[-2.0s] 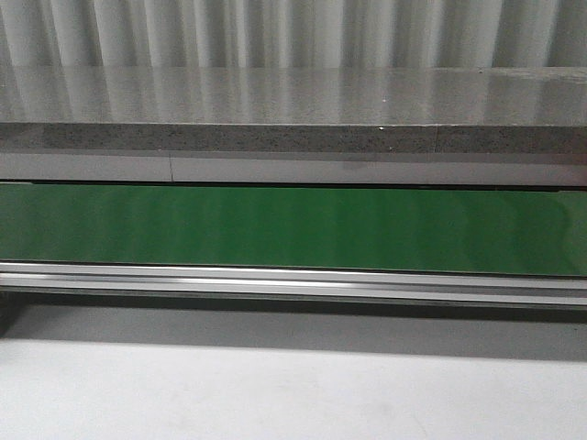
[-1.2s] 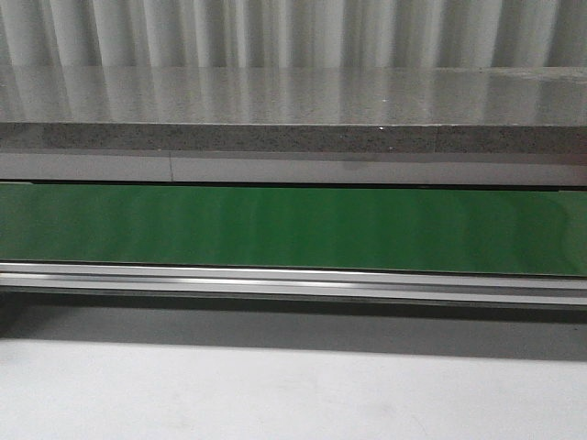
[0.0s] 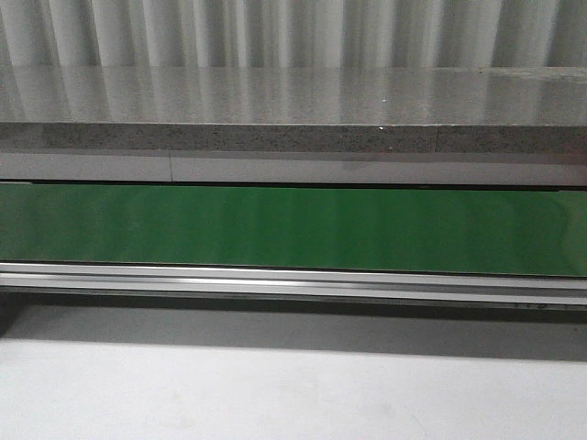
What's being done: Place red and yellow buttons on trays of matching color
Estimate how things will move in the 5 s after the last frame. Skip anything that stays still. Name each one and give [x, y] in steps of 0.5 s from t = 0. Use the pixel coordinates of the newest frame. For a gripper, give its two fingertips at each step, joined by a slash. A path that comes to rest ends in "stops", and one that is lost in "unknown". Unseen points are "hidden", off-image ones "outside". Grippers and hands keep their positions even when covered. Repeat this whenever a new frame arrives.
red push button: hidden hidden hidden hidden hidden hidden hidden hidden hidden [0, 194] [24, 193]

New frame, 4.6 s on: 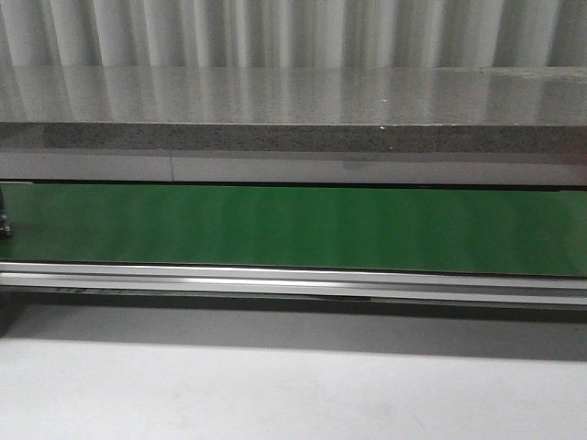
red push button: [0, 194] [30, 193] [67, 193] [112, 193] [157, 193] [202, 194] [249, 195] [298, 196] [346, 197] [396, 198] [444, 199]
yellow push button: hidden hidden hidden hidden hidden hidden hidden hidden [6, 190] [38, 189] [79, 190]

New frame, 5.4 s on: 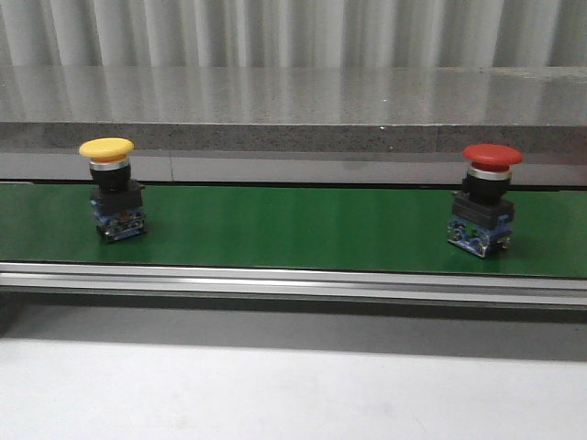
red push button: [484, 200] [535, 202] [585, 204] hidden hidden hidden hidden hidden hidden hidden hidden
yellow push button: [115, 191] [159, 191] [207, 192] [253, 192] [295, 193] [340, 194] [388, 194] [437, 195] [487, 197] [531, 197] [574, 198]
robot's right gripper: outside outside [580, 164]/outside outside outside outside outside outside outside outside [565, 176]/outside

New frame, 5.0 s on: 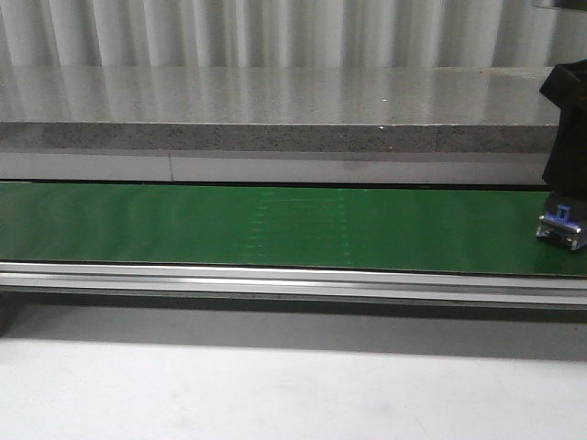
robot's right gripper: [565, 176]/outside outside outside outside outside outside outside outside outside stops

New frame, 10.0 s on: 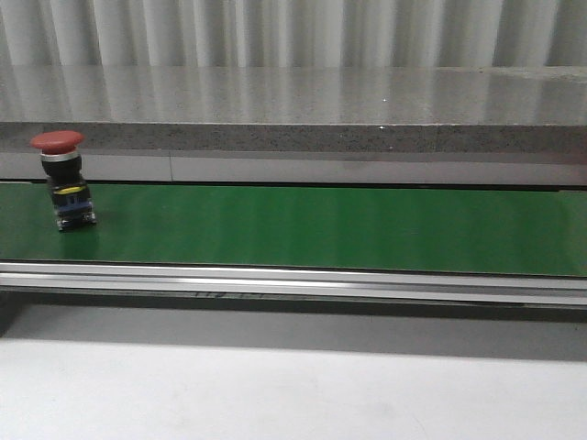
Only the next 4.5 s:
red push button with yellow tab: [66, 181] [109, 181] [153, 182] [196, 182] [241, 183] [283, 184] [326, 185] [371, 186] [410, 183] [435, 178]
yellow push button with yellow tab: hidden hidden hidden hidden [5, 183] [30, 183] [69, 184] [111, 184] [154, 185] [188, 185]
robot's right gripper: outside outside outside outside outside outside outside [518, 59]/[585, 69] [423, 155]/[476, 154] [416, 149]/[444, 146]

